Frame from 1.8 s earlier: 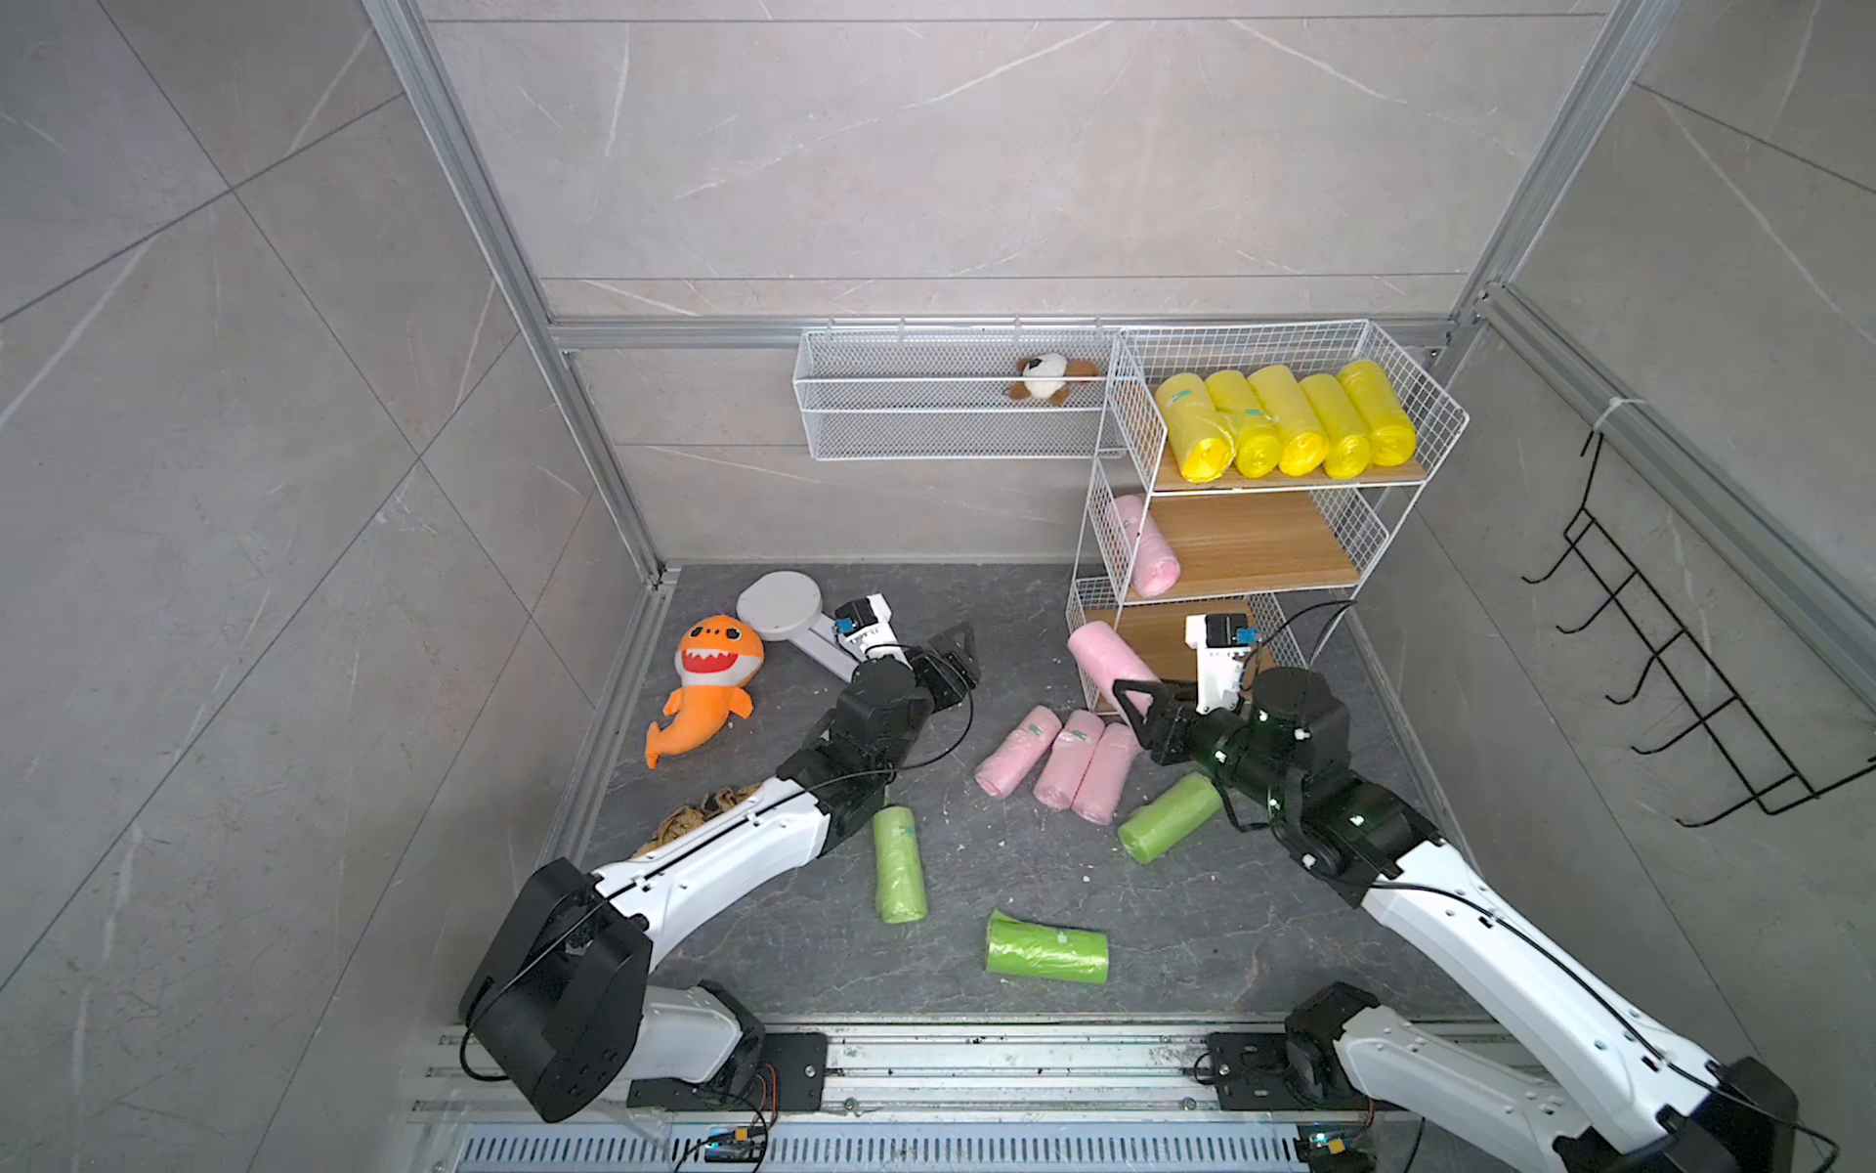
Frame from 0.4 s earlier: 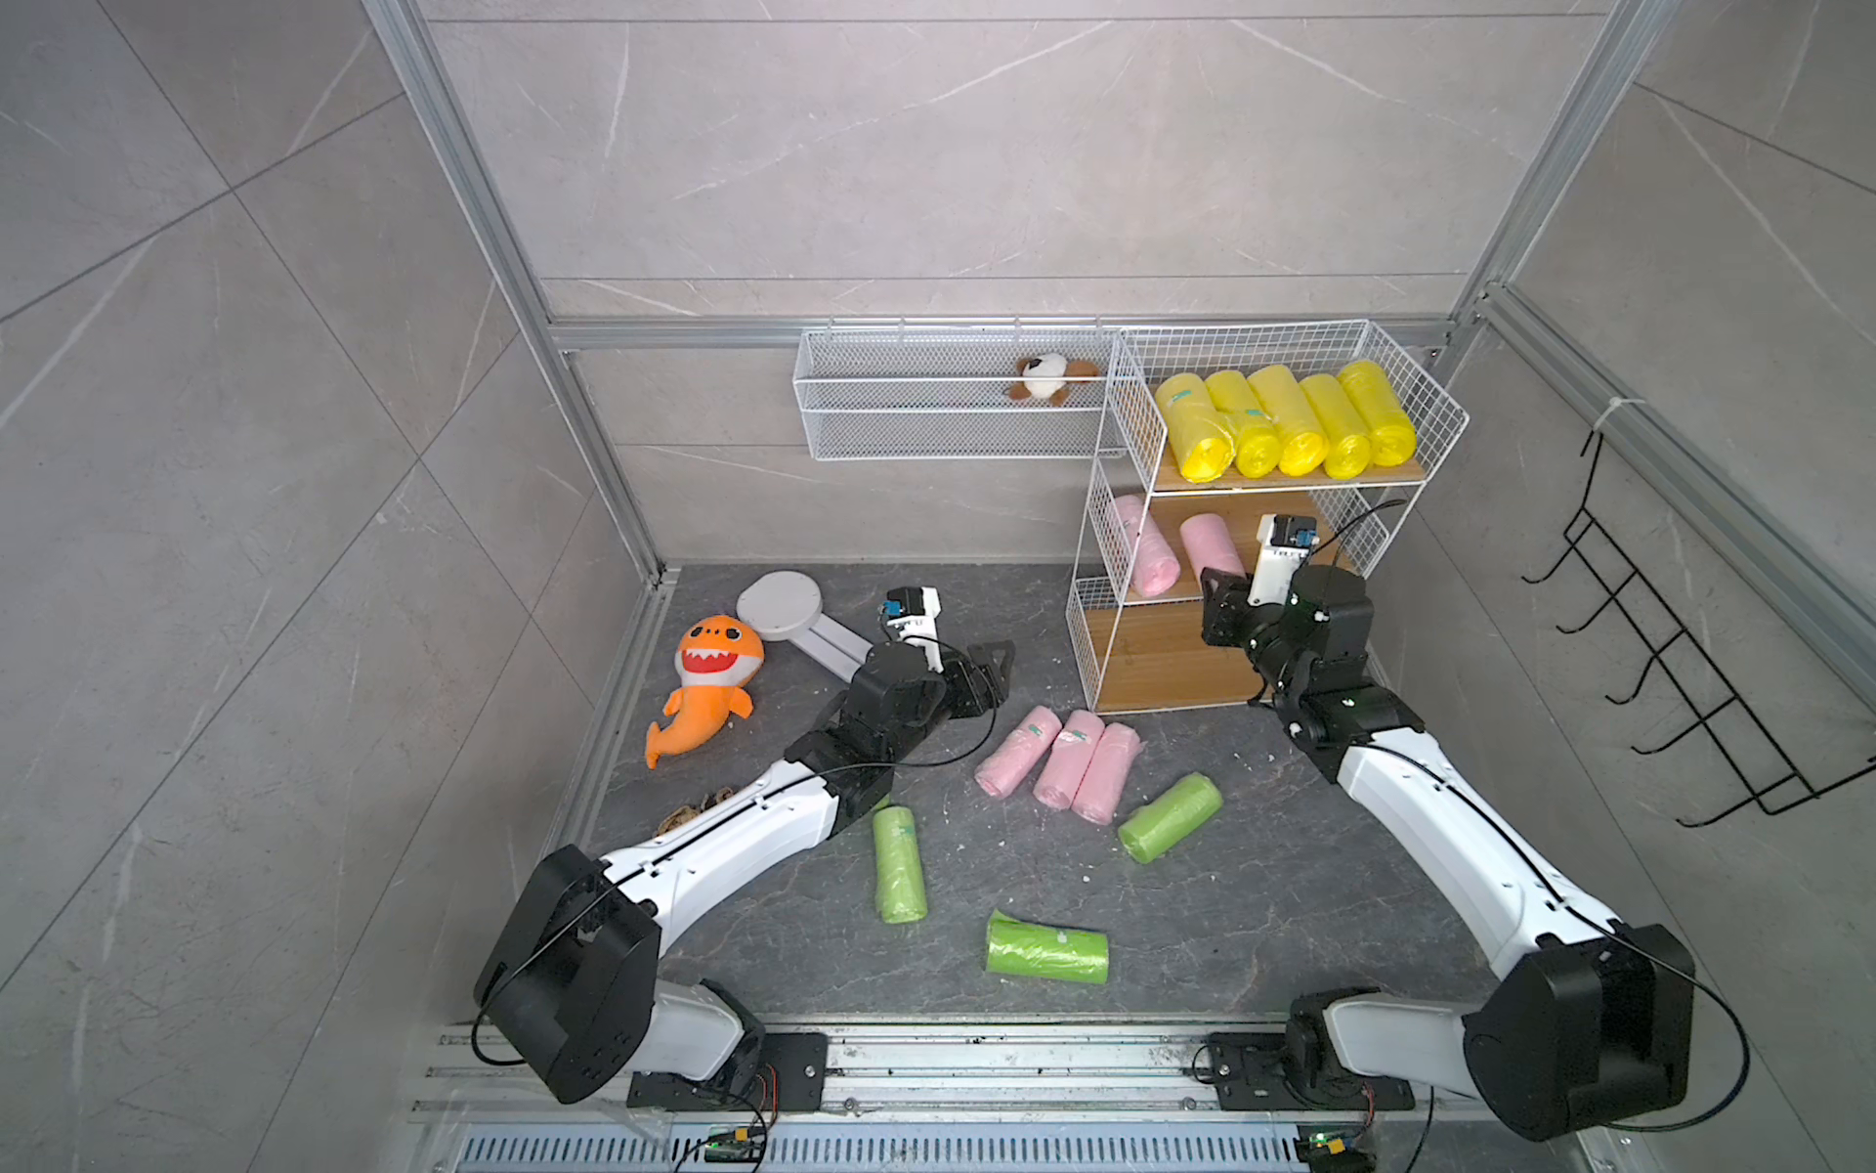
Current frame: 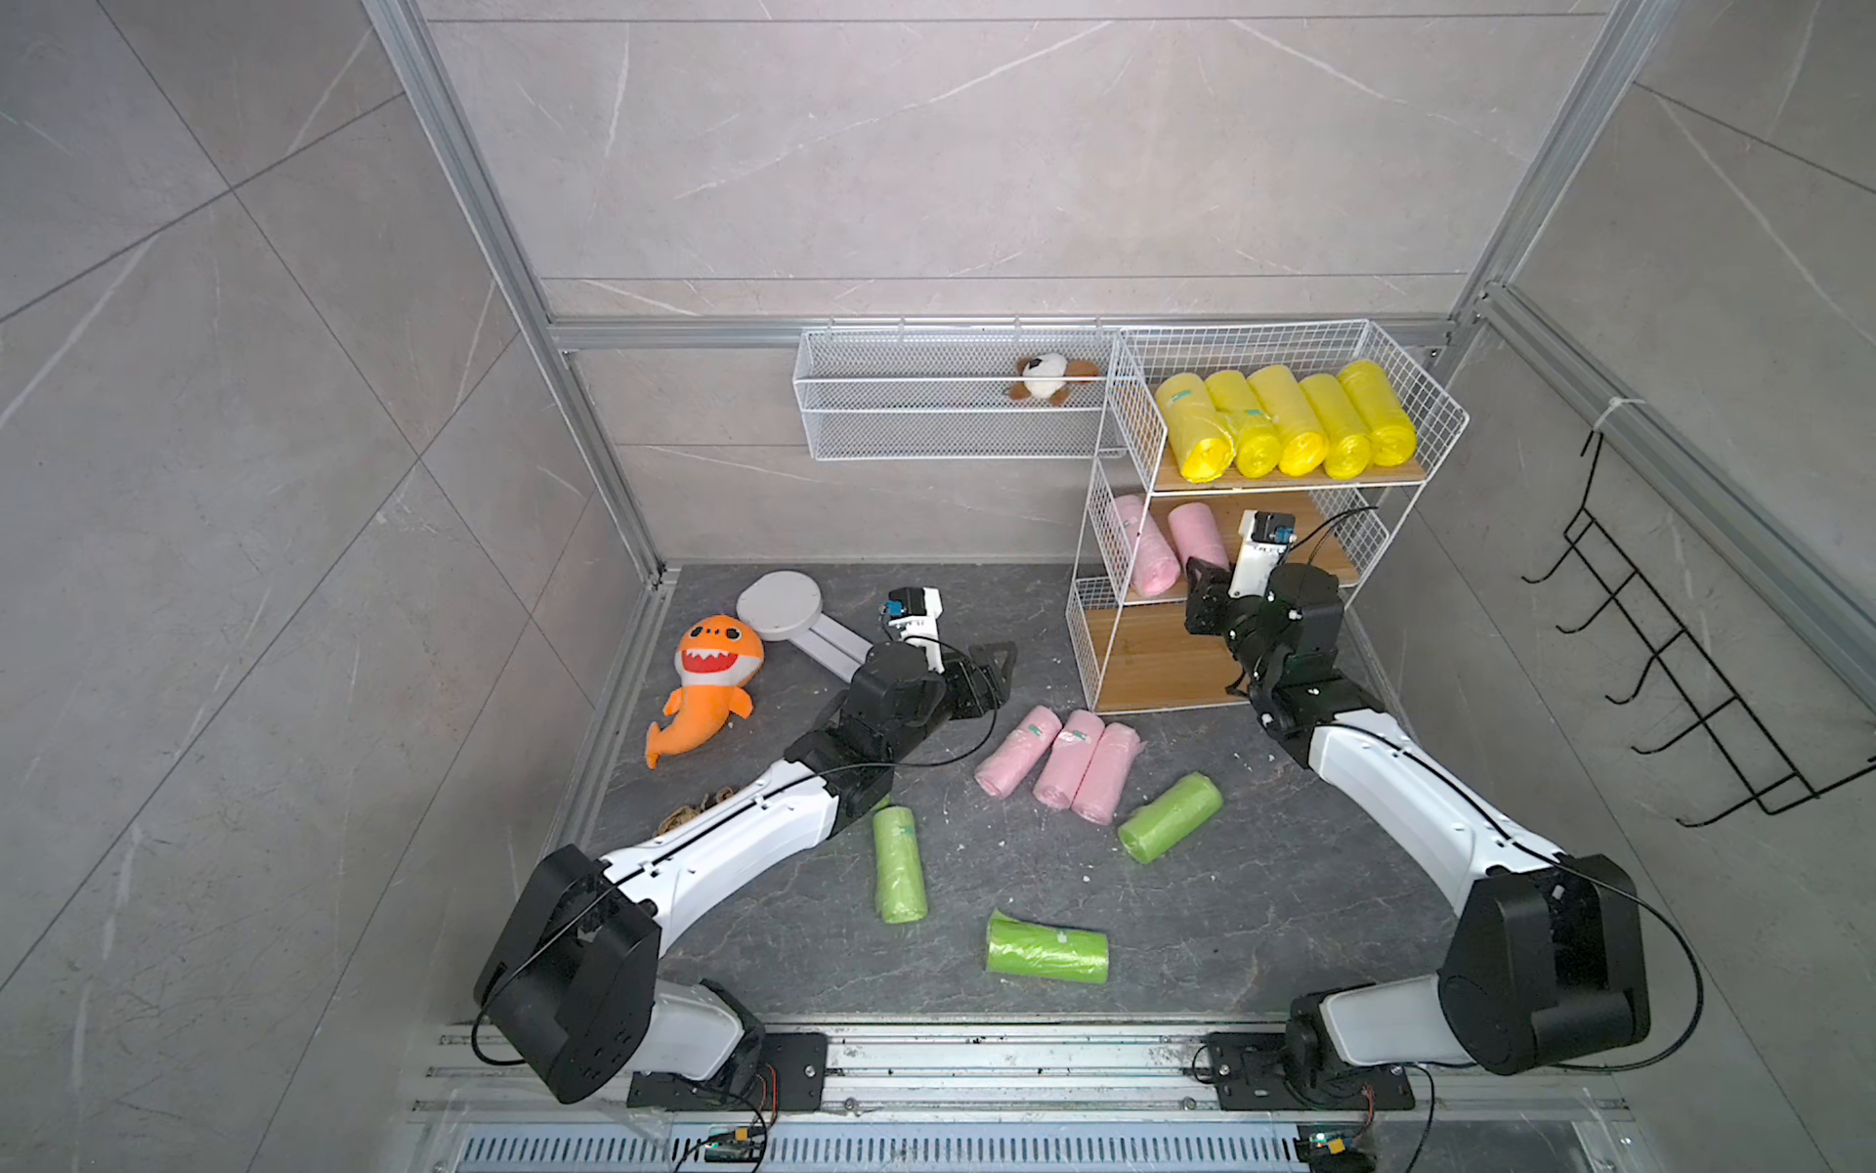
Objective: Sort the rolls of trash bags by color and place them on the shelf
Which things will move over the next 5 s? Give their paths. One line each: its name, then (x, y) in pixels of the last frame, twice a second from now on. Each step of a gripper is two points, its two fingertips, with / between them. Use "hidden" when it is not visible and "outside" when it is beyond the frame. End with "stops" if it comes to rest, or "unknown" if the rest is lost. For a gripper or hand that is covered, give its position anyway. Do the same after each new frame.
pink trash bag roll: (1017, 751) (1017, 751) (1017, 751) (1017, 751) (1017, 751) (1017, 751) (1017, 751) (1019, 753) (1014, 756) (991, 754) (964, 724)
robot's left gripper: (964, 653)/(1011, 646) (964, 654)/(1011, 646) (966, 655)/(1013, 647) (968, 657)/(1014, 648) (968, 657)/(1014, 649) (979, 670)/(1027, 664) (1007, 680)/(1056, 688) (1017, 703)/(1062, 714) (1016, 715)/(1057, 725) (1000, 717)/(1025, 720) (954, 668)/(978, 664)
robot's right gripper: (1191, 561)/(1218, 563) (1180, 554)/(1215, 556) (1202, 550)/(1251, 554) (1208, 575)/(1243, 579) (1199, 573)/(1220, 575) (1203, 565)/(1240, 567) (1239, 598)/(1283, 605) (1234, 626)/(1278, 636) (1230, 639)/(1274, 648) (1228, 643)/(1271, 653) (1160, 666)/(1203, 664)

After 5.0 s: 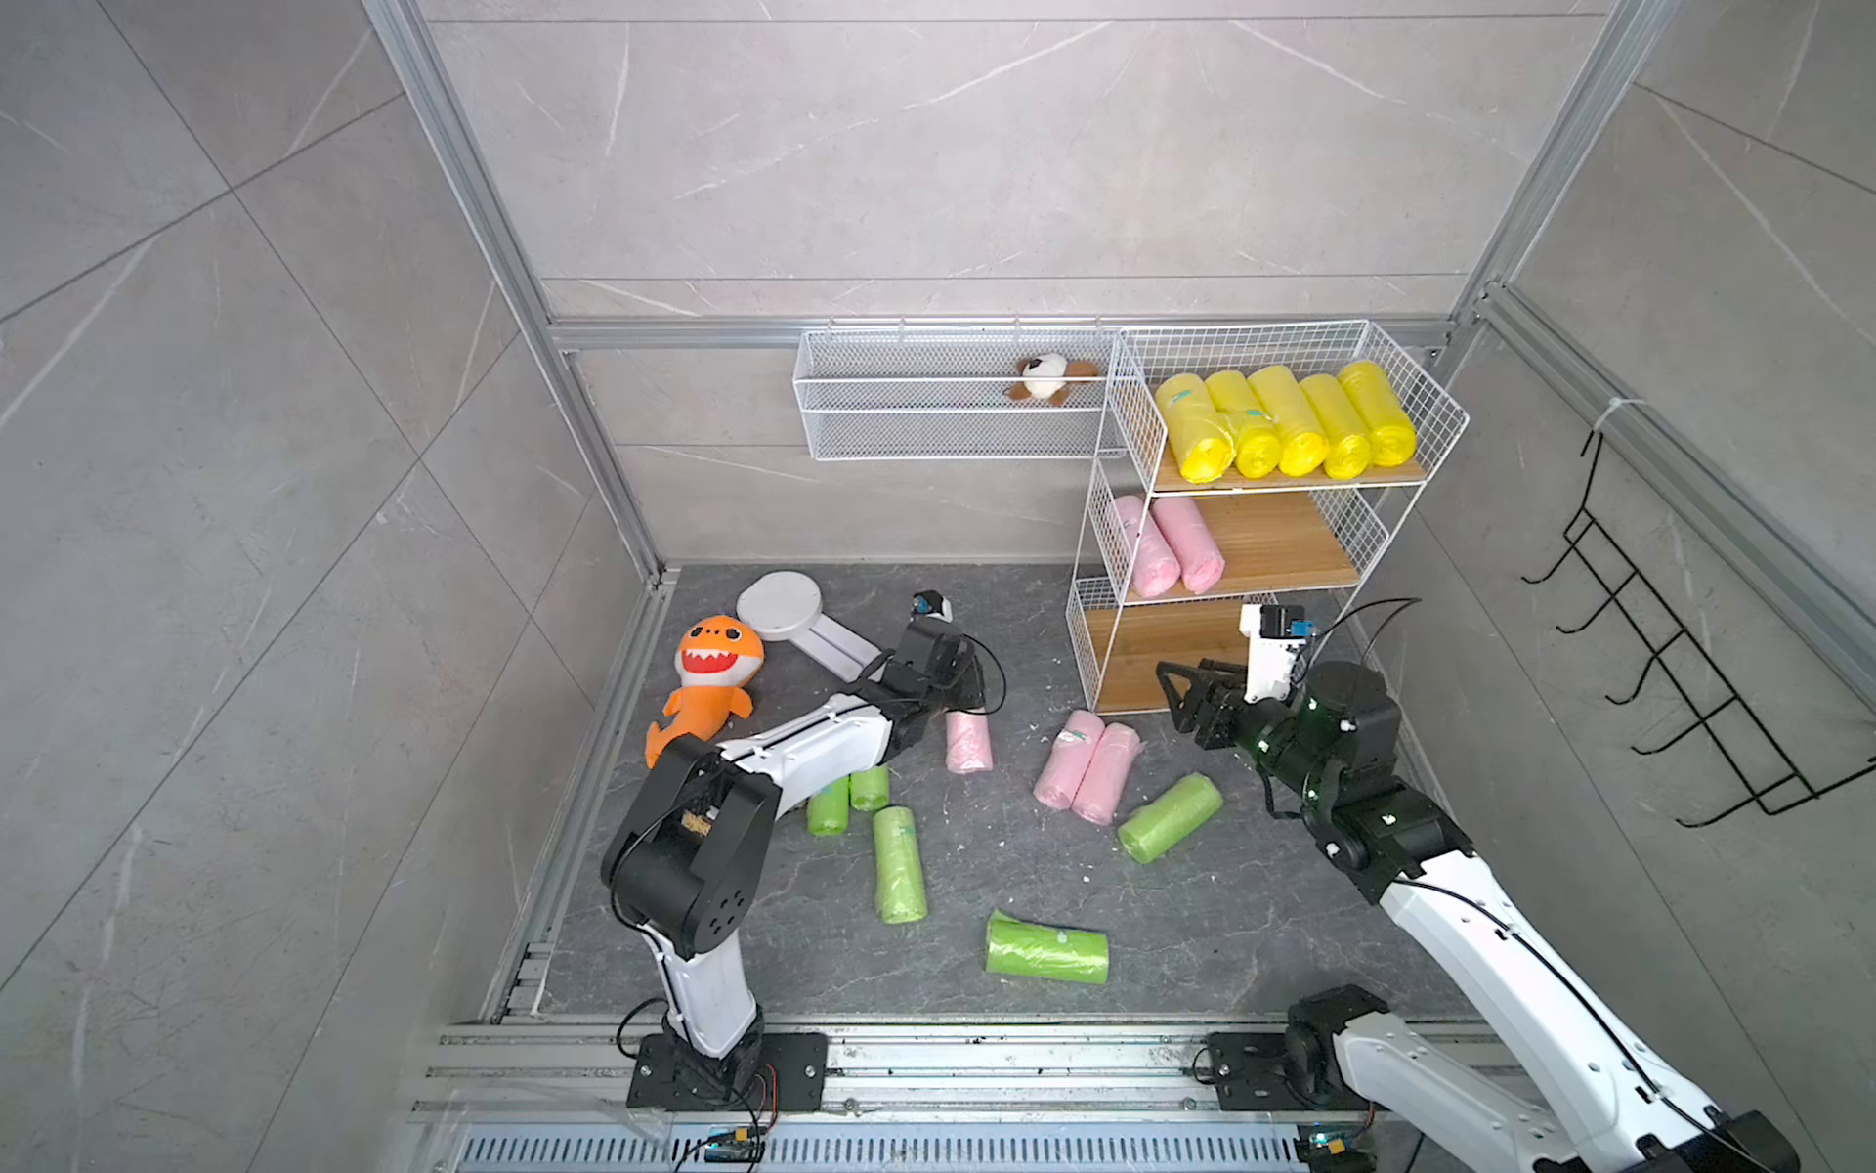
pink trash bag roll: (964, 724) (958, 704) (953, 701) (953, 692) (977, 687) (1089, 676) (1216, 661) (1271, 610) (1278, 564) (1263, 541) (1243, 538)
robot's left gripper: (954, 668)/(977, 664) (927, 646)/(945, 635) (919, 655)/(928, 640) (917, 652)/(921, 636) (910, 660)/(919, 629) (900, 643)/(936, 619) (927, 641)/(969, 626) (946, 644)/(987, 633) (969, 652)/(1009, 645) (983, 657)/(1022, 650) (997, 661)/(1037, 655)
robot's right gripper: (1160, 666)/(1203, 664) (1021, 728)/(1064, 706) (950, 719)/(998, 699) (942, 714)/(973, 704) (963, 712)/(982, 705) (1098, 691)/(1118, 686) (1217, 689)/(1242, 687) (1292, 635)/(1317, 640) (1275, 574)/(1297, 579) (1257, 561)/(1279, 565) (1228, 557)/(1250, 562)

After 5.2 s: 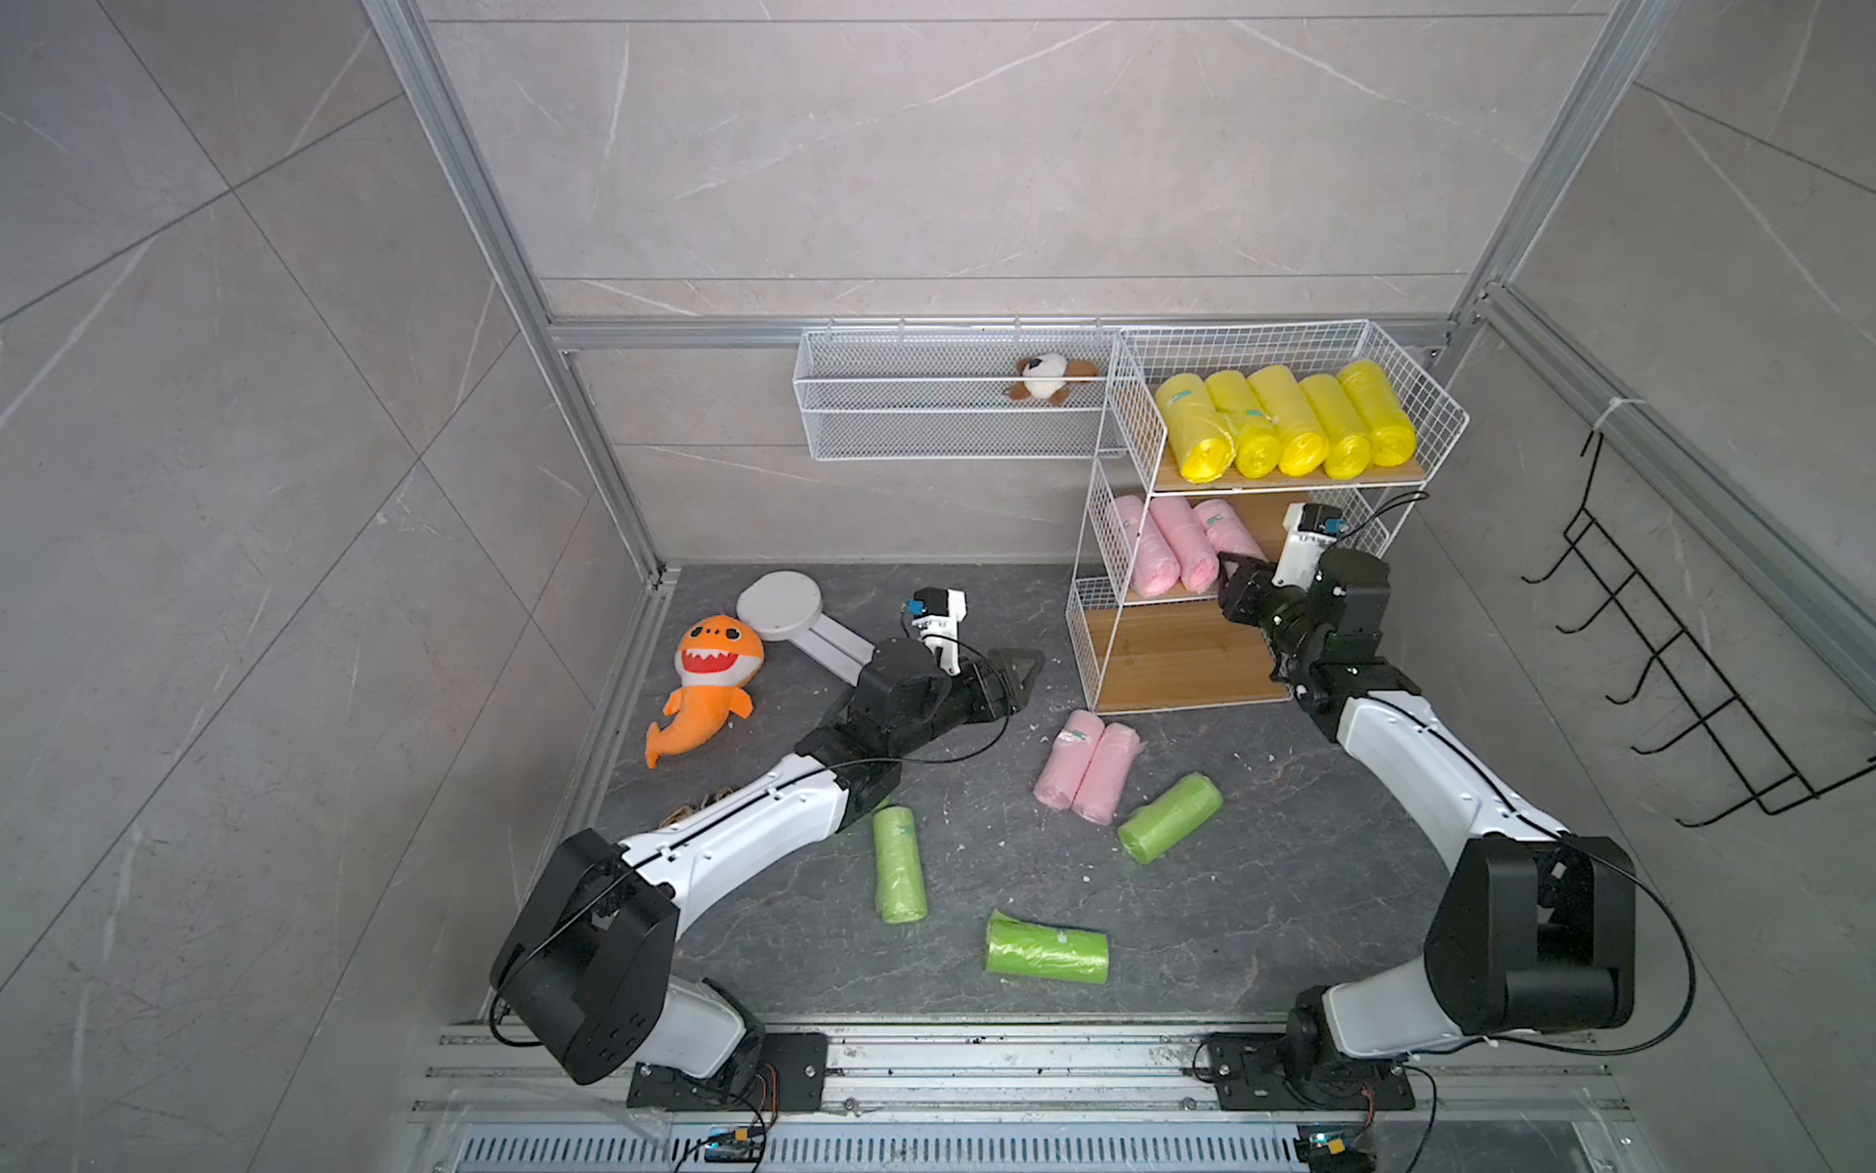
pink trash bag roll: (1070, 760) (1070, 760) (1070, 760) (1070, 760) (1070, 760) (1070, 760) (1070, 760) (1068, 760) (1065, 760) (1038, 735) (1006, 704)
robot's left gripper: (999, 662)/(1039, 656) (1001, 664)/(1043, 658) (1001, 664)/(1043, 659) (1001, 665)/(1043, 659) (1002, 669)/(1044, 663) (1018, 678)/(1064, 676) (1041, 706)/(1091, 712) (1064, 712)/(1109, 720) (1059, 723)/(1097, 730) (1033, 725)/(1055, 724) (988, 659)/(1006, 650)
robot's right gripper: (1219, 556)/(1246, 562) (1224, 547)/(1263, 555) (1244, 568)/(1284, 574) (1254, 581)/(1277, 585) (1245, 572)/(1264, 575) (1251, 563)/(1283, 569) (1281, 624)/(1323, 637) (1260, 685)/(1300, 699) (1251, 693)/(1290, 708) (1205, 699)/(1243, 707) (1057, 736)/(1094, 726)

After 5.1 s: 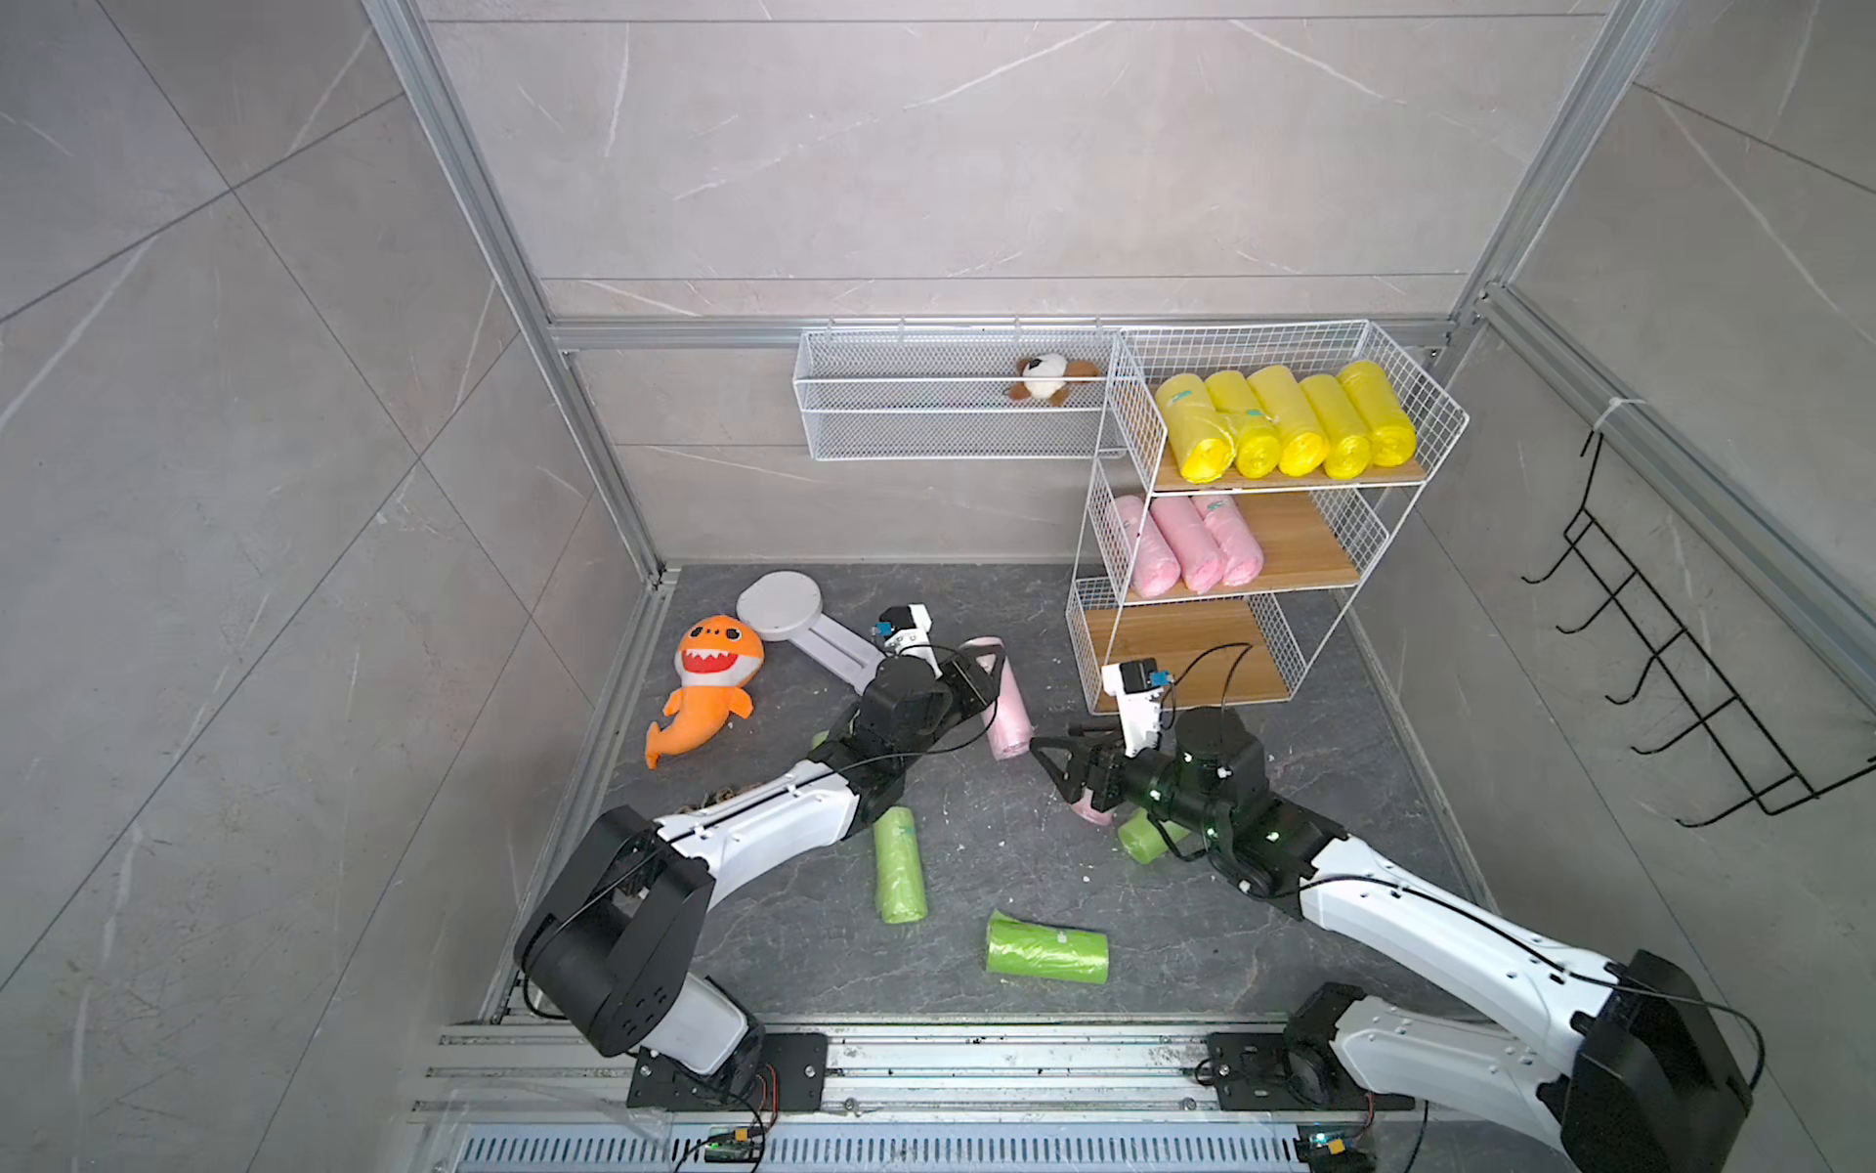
pink trash bag roll: (1000, 698) (987, 692) (976, 689) (971, 689) (983, 688) (1045, 664) (1154, 643) (1252, 617) (1316, 592) (1304, 562) (1298, 548)
robot's left gripper: (981, 659)/(997, 649) (959, 665)/(968, 650) (954, 665)/(960, 650) (948, 666)/(953, 651) (945, 672)/(952, 647) (936, 682)/(953, 648) (941, 669)/(973, 643) (957, 668)/(992, 645) (982, 667)/(1018, 650) (990, 674)/(1026, 657) (1000, 677)/(1037, 660)
robot's right gripper: (1032, 742)/(1072, 728) (972, 730)/(1023, 713) (973, 713)/(1002, 705) (965, 718)/(999, 708) (978, 716)/(1000, 708) (1043, 686)/(1063, 682) (1147, 675)/(1170, 674) (1276, 628)/(1304, 630) (1309, 610)/(1334, 616) (1301, 580)/(1324, 585) (1298, 566)/(1321, 571)

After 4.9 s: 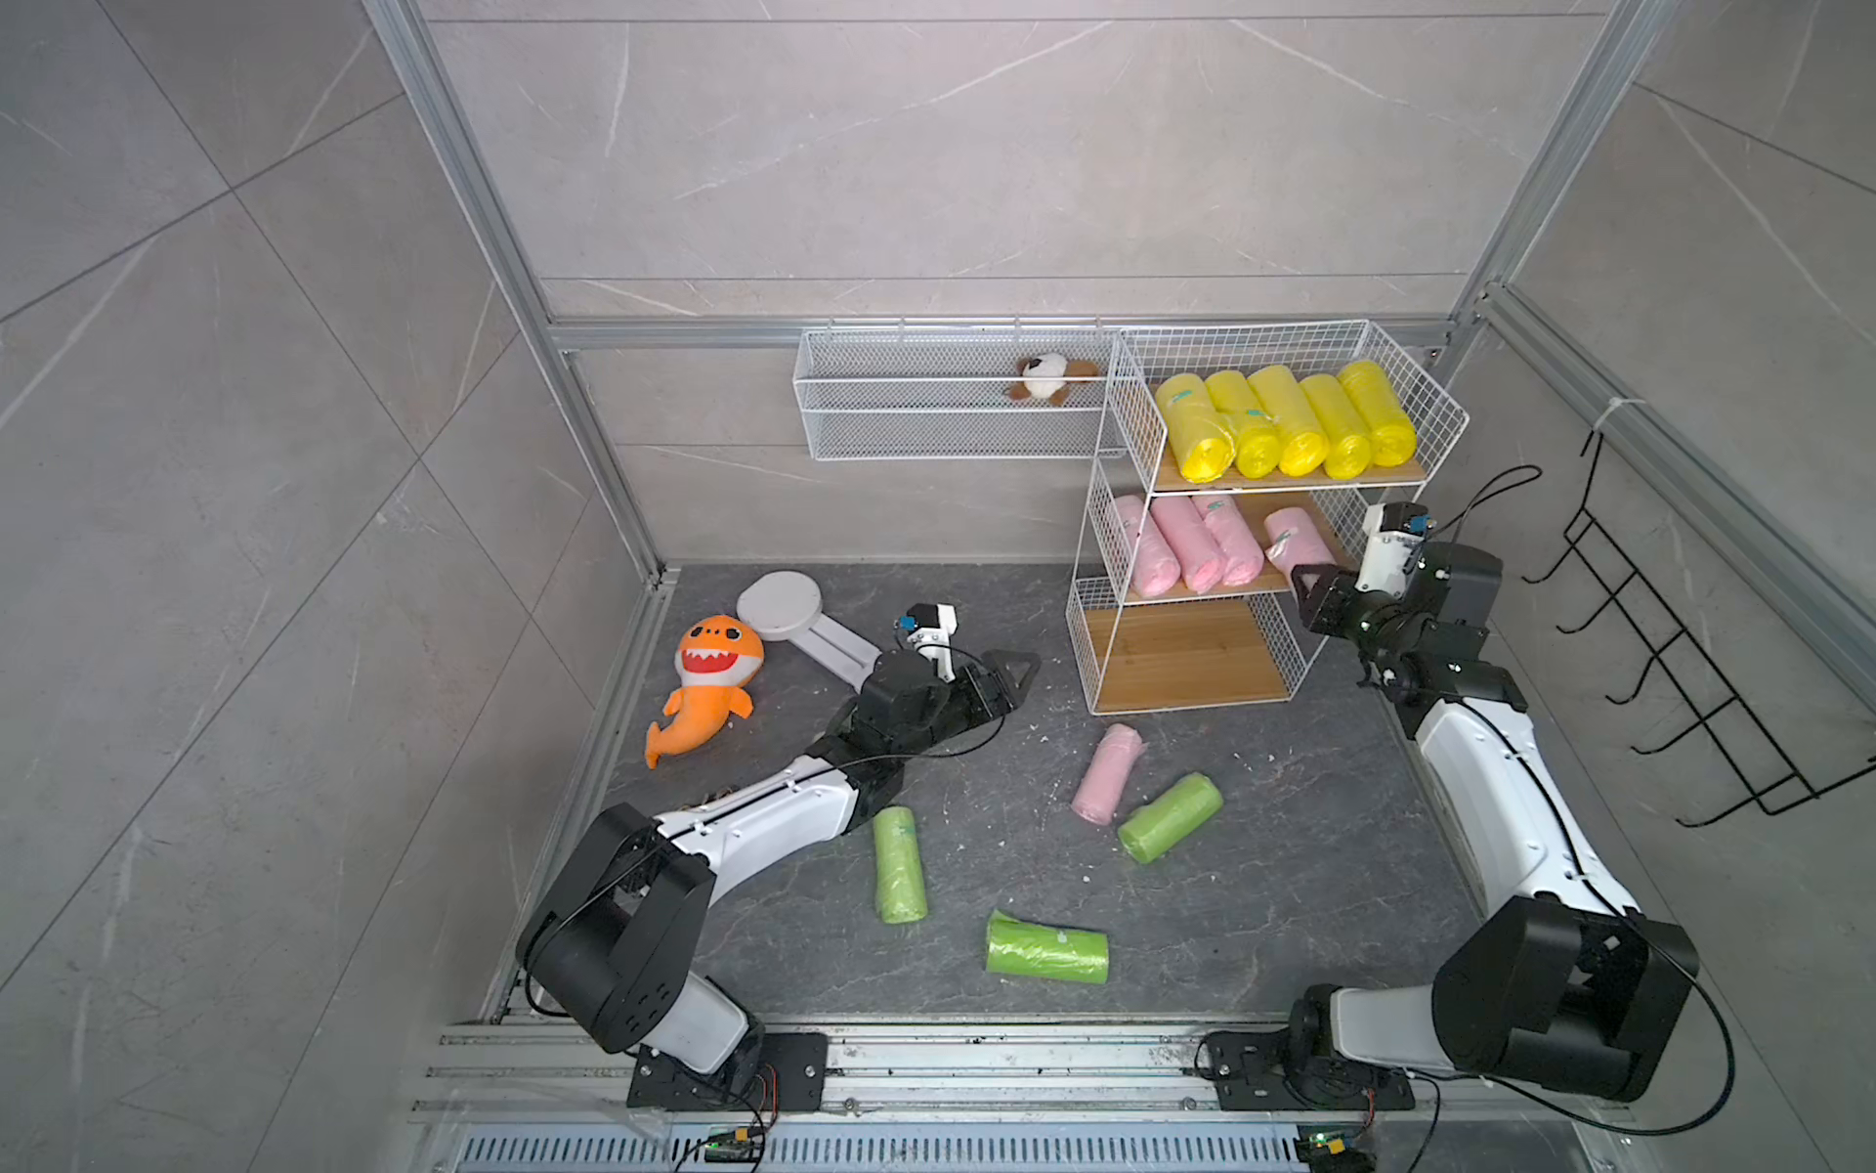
robot's left gripper: (999, 677)/(1035, 660) (1007, 675)/(1044, 659) (1010, 677)/(1047, 661) (1011, 677)/(1048, 662) (1011, 678)/(1048, 662) (1011, 678)/(1049, 662) (1012, 678)/(1049, 663) (1022, 692)/(1064, 680) (1072, 721)/(1127, 730) (1093, 721)/(1146, 737) (1115, 729)/(1144, 739)
robot's right gripper: (1297, 570)/(1319, 575) (1279, 566)/(1300, 570) (1267, 559)/(1302, 566) (1298, 549)/(1348, 559) (1317, 609)/(1342, 618) (1317, 601)/(1337, 610) (1310, 580)/(1326, 587) (1293, 562)/(1314, 570) (1320, 602)/(1357, 619) (1255, 690)/(1293, 708) (1239, 710)/(1276, 728)

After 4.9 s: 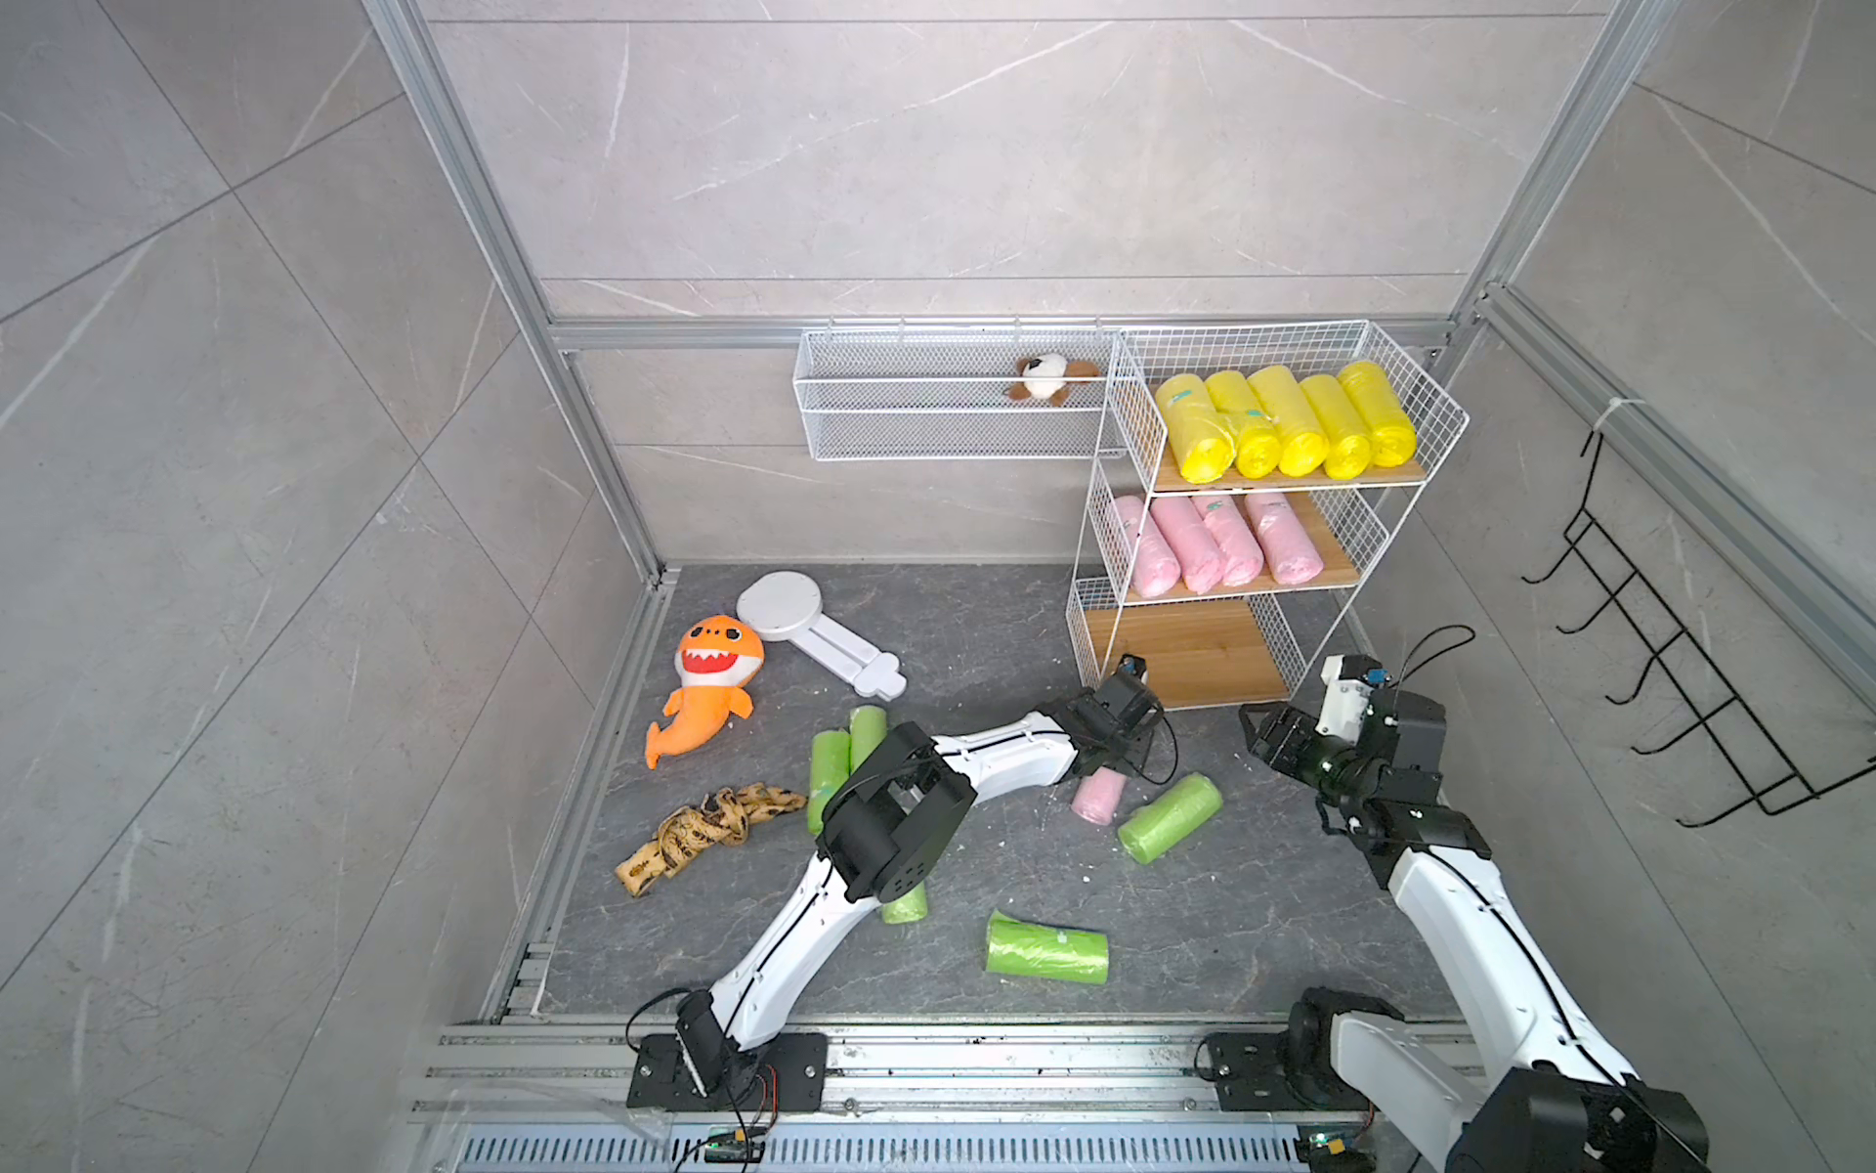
pink trash bag roll: (1108, 774) (1064, 744) (1027, 720) (1007, 715) (988, 711) (1011, 684) (1092, 667) (1185, 653) (1278, 639) (1308, 607) (1339, 575)
robot's left gripper: (1113, 728)/(1147, 739) (1075, 722)/(1099, 727) (1013, 638)/(1033, 630) (975, 659)/(985, 646) (952, 664)/(956, 650) (944, 678)/(953, 645) (943, 681)/(980, 652) (940, 677)/(996, 666) (951, 675)/(1008, 669) (973, 680)/(1029, 676) (980, 681)/(1035, 677)
robot's right gripper: (1242, 709)/(1279, 727) (1180, 718)/(1218, 729) (1079, 731)/(1114, 724) (1006, 750)/(1043, 729) (982, 749)/(1009, 734) (1002, 728)/(1025, 718) (1084, 685)/(1108, 681) (1177, 683)/(1204, 680) (1273, 668)/(1302, 672) (1336, 647)/(1360, 659) (1378, 596)/(1405, 608)

